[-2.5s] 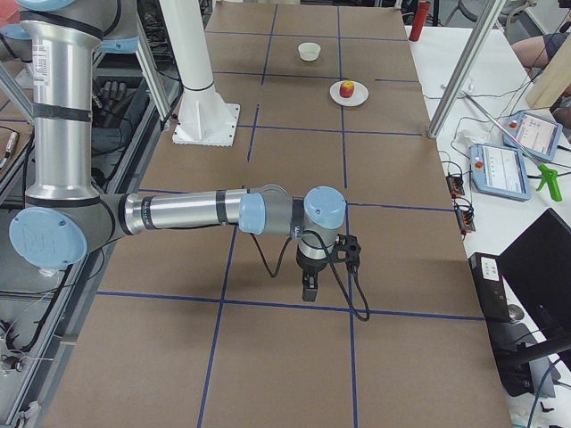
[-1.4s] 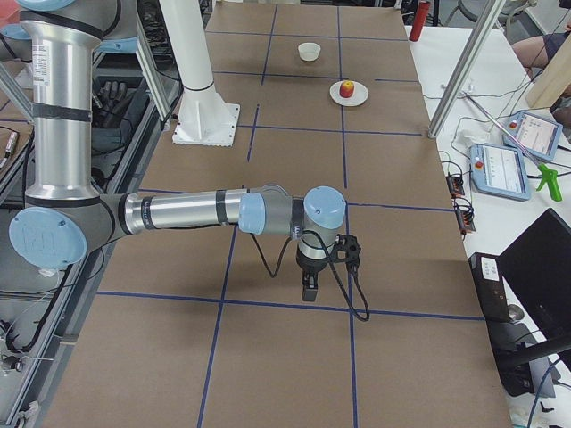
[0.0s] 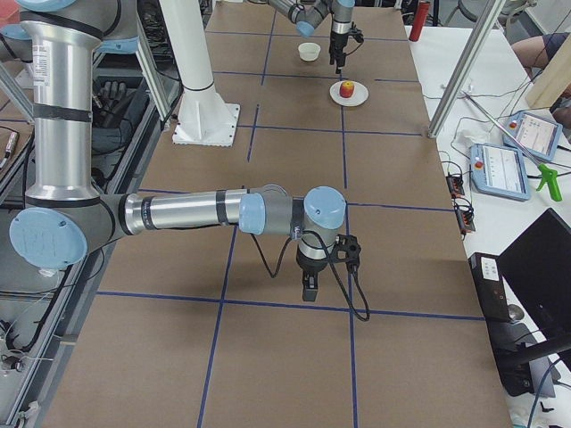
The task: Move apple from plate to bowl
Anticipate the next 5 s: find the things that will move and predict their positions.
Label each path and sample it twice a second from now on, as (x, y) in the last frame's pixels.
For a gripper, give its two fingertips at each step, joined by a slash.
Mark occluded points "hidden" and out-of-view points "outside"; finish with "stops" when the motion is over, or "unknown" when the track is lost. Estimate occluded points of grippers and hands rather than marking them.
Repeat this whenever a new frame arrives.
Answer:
red and yellow apple: (346, 89) (346, 89) (346, 89) (346, 89) (346, 89) (337, 61) (318, 42) (310, 38) (311, 42) (311, 46) (311, 48)
right gripper: (338, 73)/(333, 65) (345, 83)/(338, 74) (351, 90)/(343, 82) (350, 92)/(344, 85) (350, 94)/(345, 87) (339, 66)/(336, 59) (317, 47)/(316, 41) (309, 43)/(308, 37) (310, 47)/(309, 41) stops

